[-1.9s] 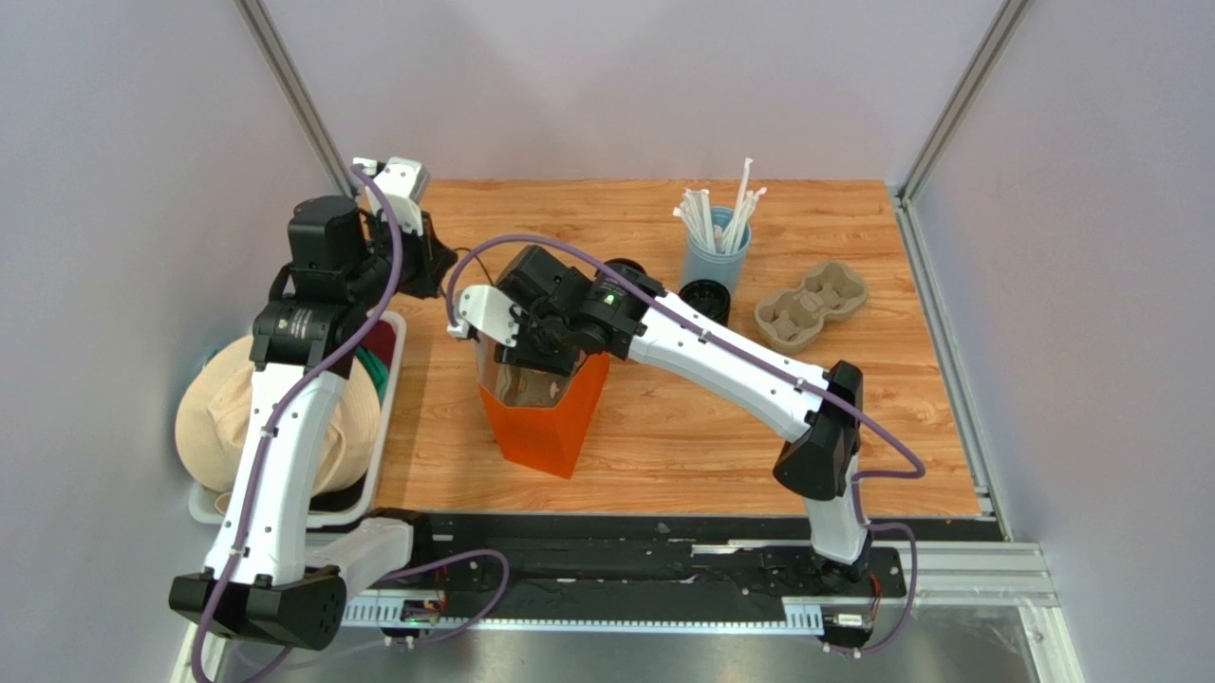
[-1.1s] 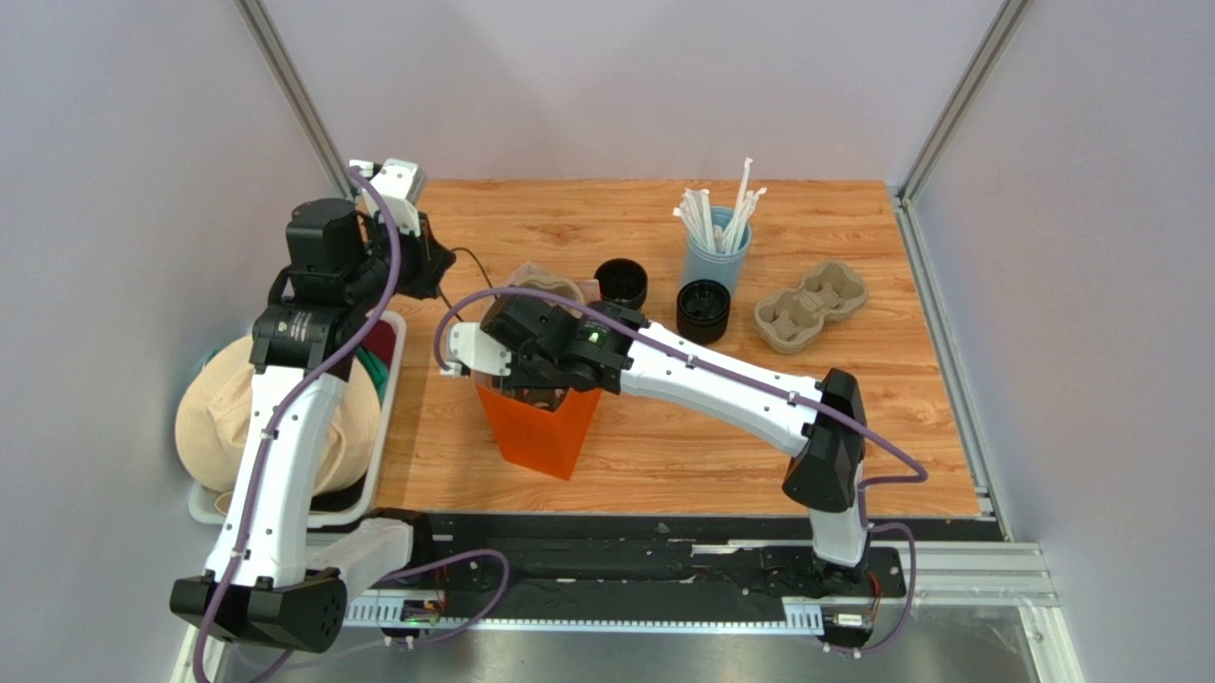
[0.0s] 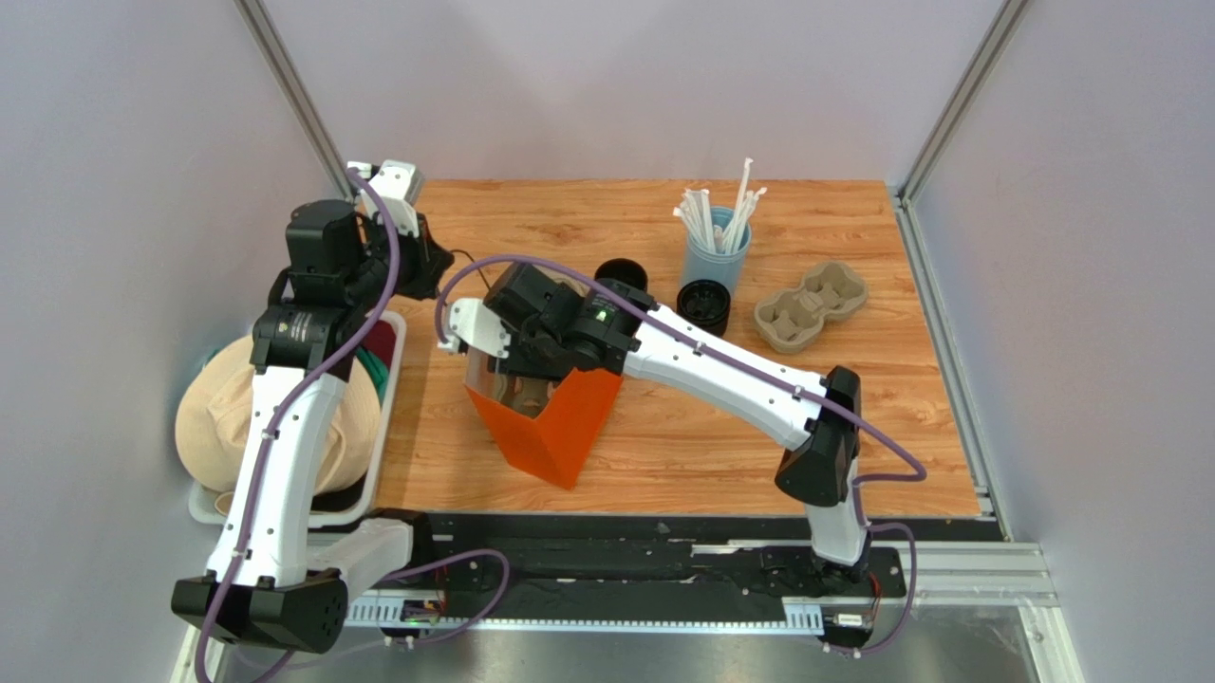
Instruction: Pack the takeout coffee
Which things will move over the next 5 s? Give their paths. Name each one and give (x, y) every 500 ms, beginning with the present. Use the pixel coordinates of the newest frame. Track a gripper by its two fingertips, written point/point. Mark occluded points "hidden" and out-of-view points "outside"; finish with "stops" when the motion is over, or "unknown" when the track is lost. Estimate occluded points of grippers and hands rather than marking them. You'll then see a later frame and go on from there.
cardboard cup carrier: (537, 341) (535, 349) (537, 353) (537, 357) (541, 370) (545, 378) stops
robot's left gripper: (450, 255)/(450, 255) (449, 255)/(449, 255) (448, 255)/(448, 255) (449, 255)/(449, 255) (449, 255)/(449, 255) (448, 255)/(448, 255) (448, 255)/(448, 255) (448, 254)/(448, 254) (444, 253)/(452, 254) (429, 249)/(468, 258) (433, 249)/(477, 261)
robot's right gripper: (541, 362)/(543, 340) (544, 368)/(548, 348) (550, 369)/(556, 350) (550, 376)/(556, 358) (549, 381)/(559, 354) (547, 390)/(562, 344) (542, 359)/(562, 302) (545, 340)/(566, 279) (558, 339)/(579, 274) (580, 325)/(602, 253) (611, 332)/(622, 264)

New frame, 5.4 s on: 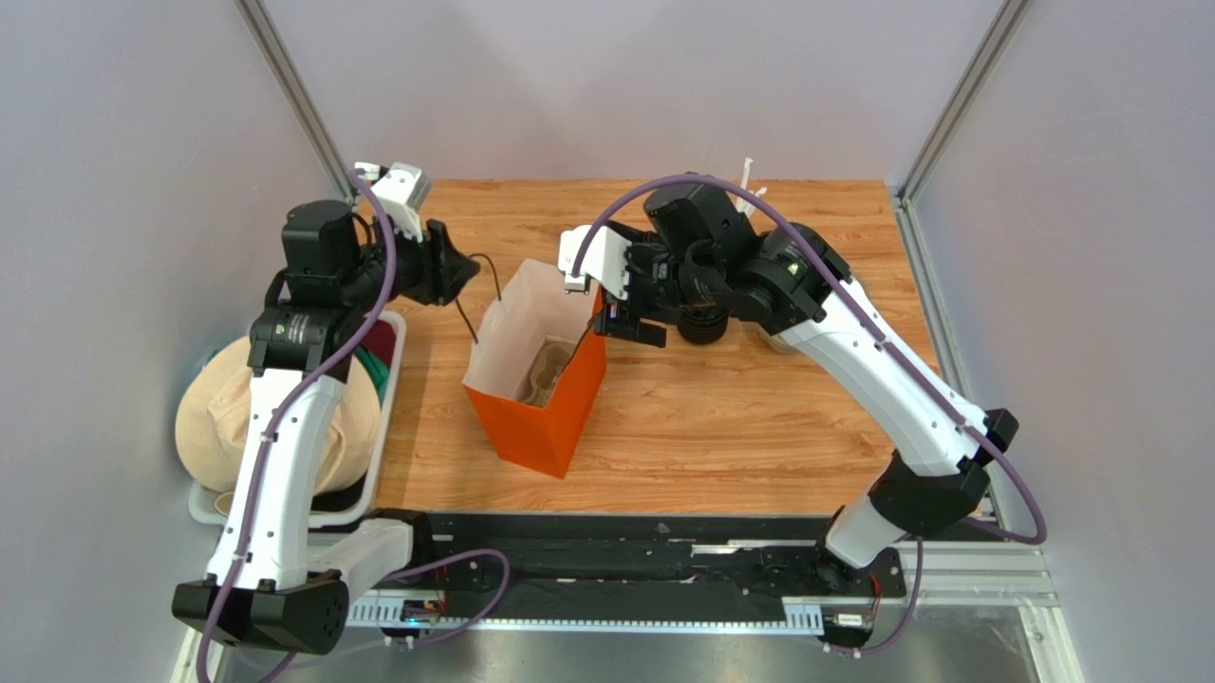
orange paper bag: (535, 368) (533, 367) (522, 345) (512, 334) (507, 338) (519, 361) (531, 374) (537, 380) (526, 369) (506, 341) (497, 325)
cardboard cup carrier: (551, 381) (548, 381) (536, 360) (521, 347) (499, 338) (511, 359) (521, 371) (525, 377) (515, 366) (506, 344) (509, 334)
robot's left gripper: (455, 256)/(477, 263) (468, 254)/(471, 255) (466, 235)/(466, 235) (474, 223)/(474, 223) (483, 241)/(483, 241) (514, 288)/(514, 288) (518, 302)/(518, 302) (516, 316)/(516, 316) (511, 306)/(511, 306) (481, 252)/(481, 252) (456, 233)/(456, 233)
robot's right gripper: (616, 327)/(621, 273) (599, 326)/(599, 304) (594, 304)/(594, 304) (589, 294)/(589, 294) (608, 352)/(608, 352) (624, 404)/(624, 404) (630, 444)/(630, 444) (645, 467)/(645, 467) (626, 429)/(626, 429) (595, 352)/(595, 352) (583, 317)/(583, 317)

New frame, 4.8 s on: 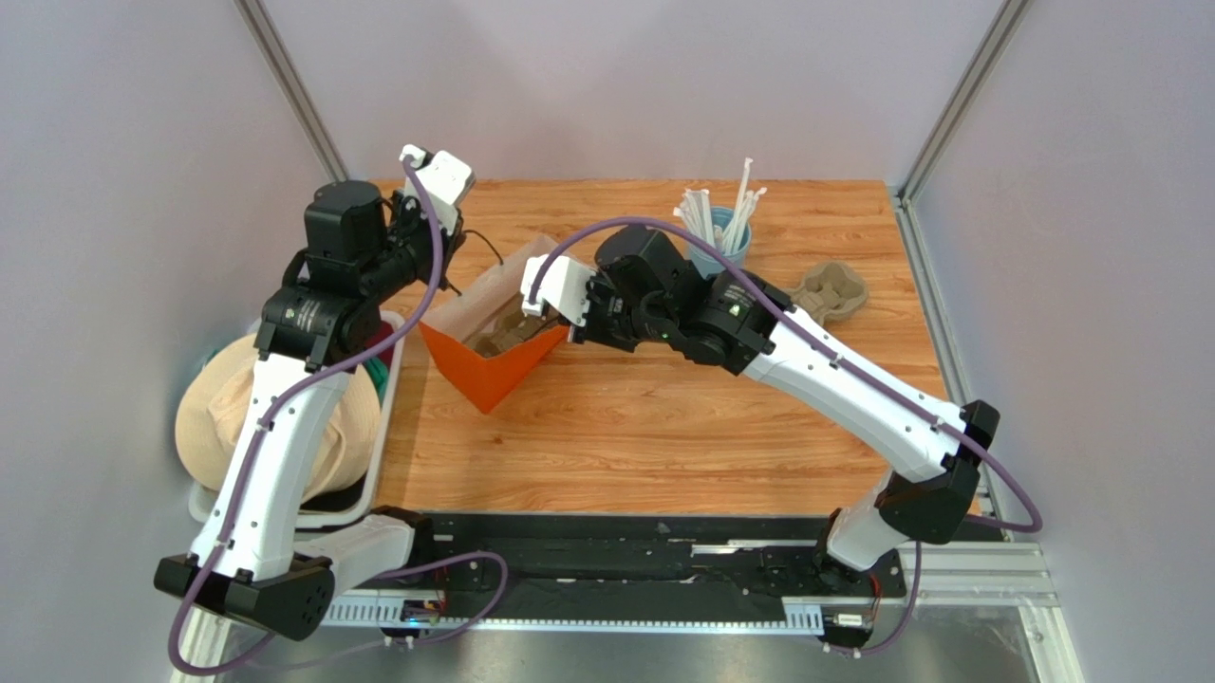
orange paper bag: (497, 324) (496, 326) (476, 325) (472, 310) (464, 271) (448, 246) stops
cardboard cup carrier: (509, 334) hidden hidden hidden (486, 271) hidden hidden hidden hidden hidden hidden
robot's left gripper: (463, 234)/(463, 234) (445, 230)/(445, 230) (429, 222)/(429, 222) (417, 199)/(417, 199) (410, 153)/(410, 153) (395, 138)/(395, 138) (375, 132)/(417, 138) (382, 164)/(445, 186) (429, 242)/(475, 286) (432, 264)/(476, 306) (440, 268)/(482, 311)
robot's right gripper: (588, 318)/(588, 318) (576, 322)/(577, 317) (569, 330)/(588, 274) (596, 309)/(620, 254) (607, 308)/(634, 256) (610, 306)/(638, 255) (617, 304)/(649, 248) (654, 293)/(691, 239) (711, 319)/(751, 273) (723, 301)/(770, 259) (729, 293)/(779, 258)

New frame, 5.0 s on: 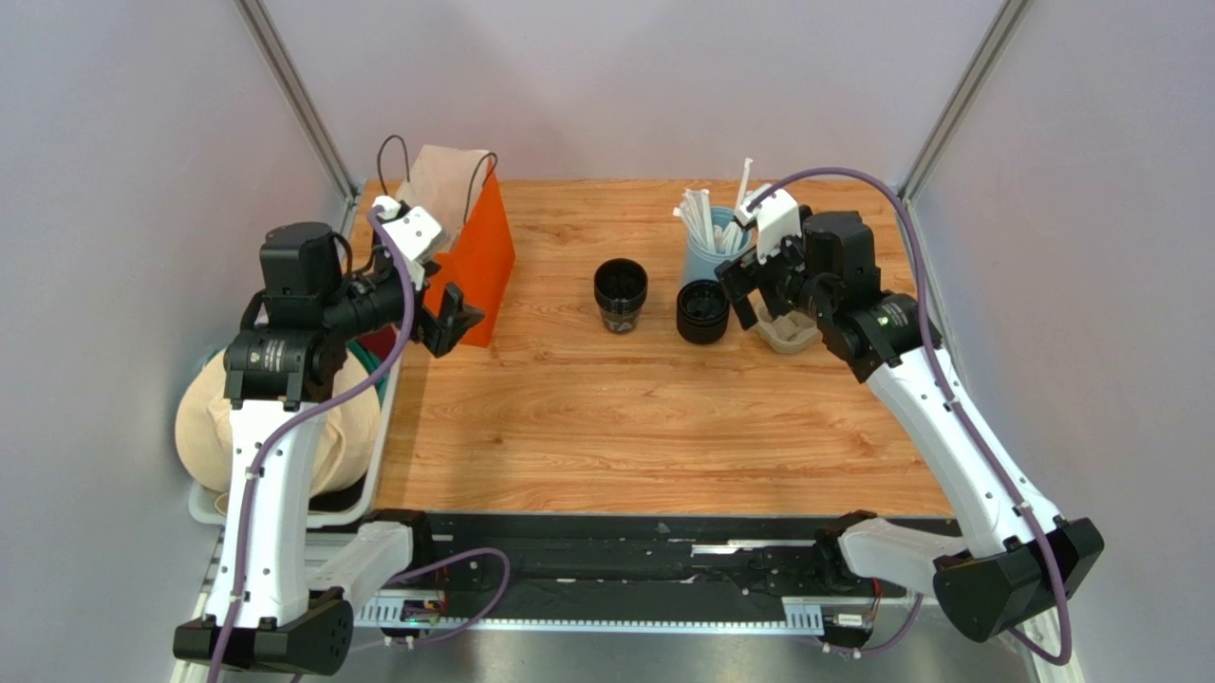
robot's right gripper: (729, 293)/(779, 258) (666, 292)/(698, 259) (628, 265)/(644, 253) (629, 277)/(642, 267) (635, 278)/(646, 270) (643, 276)/(649, 271) (645, 273)/(645, 273) (645, 273)/(645, 273) (645, 273)/(645, 273) (646, 267)/(646, 267) (648, 261)/(648, 261)

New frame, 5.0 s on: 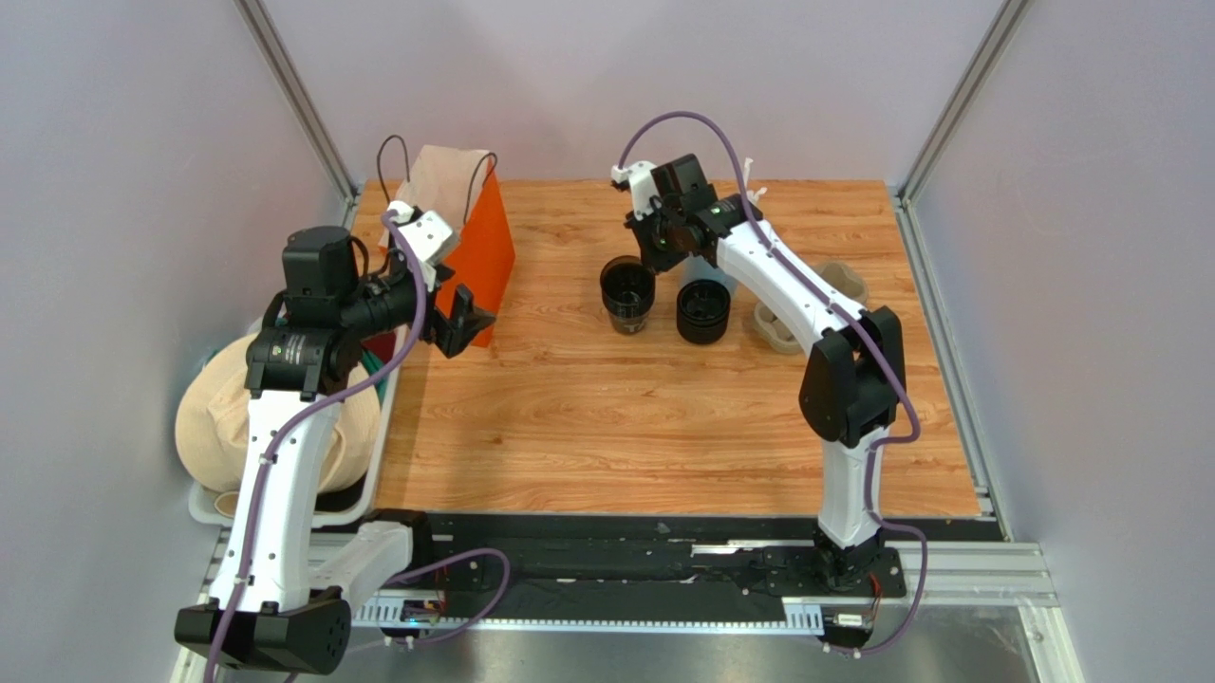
translucent brown cup: (628, 288) (629, 256) (635, 265) (639, 339) (629, 391) (621, 403) stops
robot's right gripper: (647, 262)/(647, 262) (649, 218)/(649, 218) (660, 218)/(660, 218) (660, 330)/(660, 330) (636, 361)/(636, 361) (629, 375)/(629, 375) (627, 378)/(629, 374) (624, 384)/(641, 352) (660, 313)/(692, 274) (684, 293)/(725, 258) (682, 296)/(709, 274)

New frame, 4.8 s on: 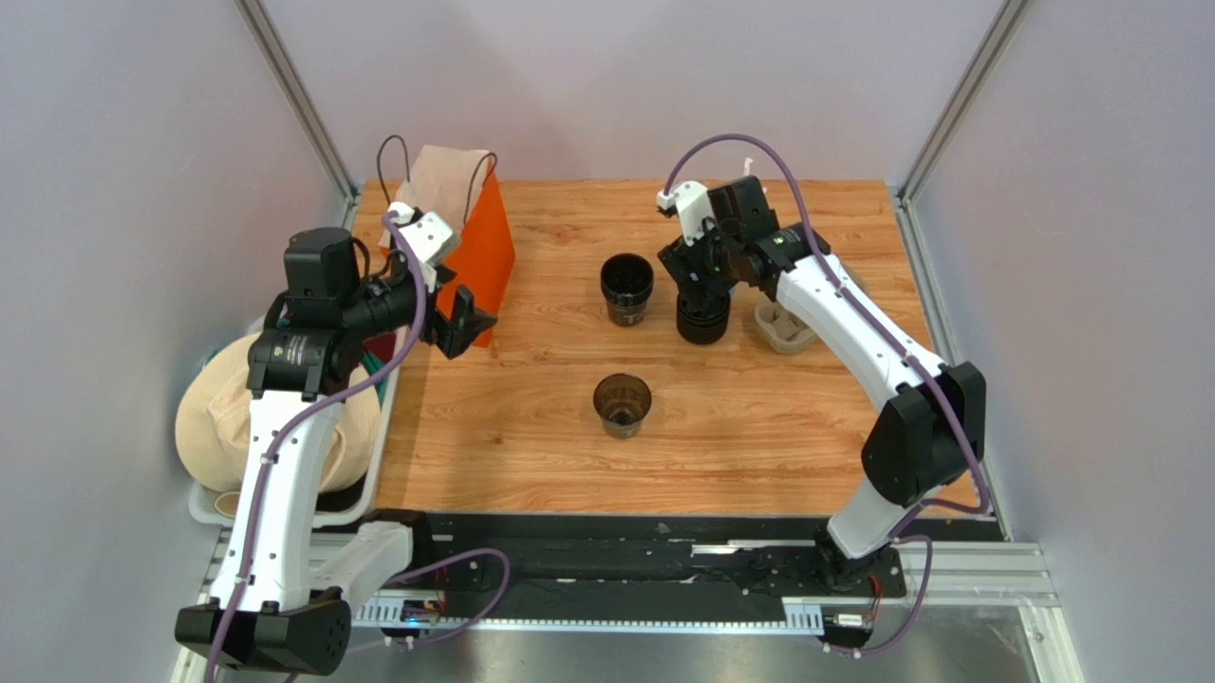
black cup lid: (704, 304) (704, 304) (704, 304) (704, 304) (704, 304) (704, 309) (703, 306) (694, 285) (665, 296) (638, 315) (624, 332)
robot's left gripper: (456, 276)/(495, 316) (456, 276)/(495, 316) (456, 276)/(495, 316) (456, 276)/(495, 316) (456, 276)/(495, 316) (456, 276)/(495, 316) (456, 276)/(495, 316) (457, 267)/(496, 309) (481, 243)/(512, 301) (510, 249)/(509, 307) (587, 293)/(570, 340)
robot's right gripper: (684, 294)/(714, 269) (701, 293)/(724, 278) (718, 298)/(741, 288) (719, 305)/(737, 297) (719, 305)/(733, 299) (723, 304)/(725, 303) (723, 302)/(725, 301) (715, 279)/(717, 278) (678, 265)/(680, 264) (639, 304)/(640, 302) (625, 320)/(626, 318)

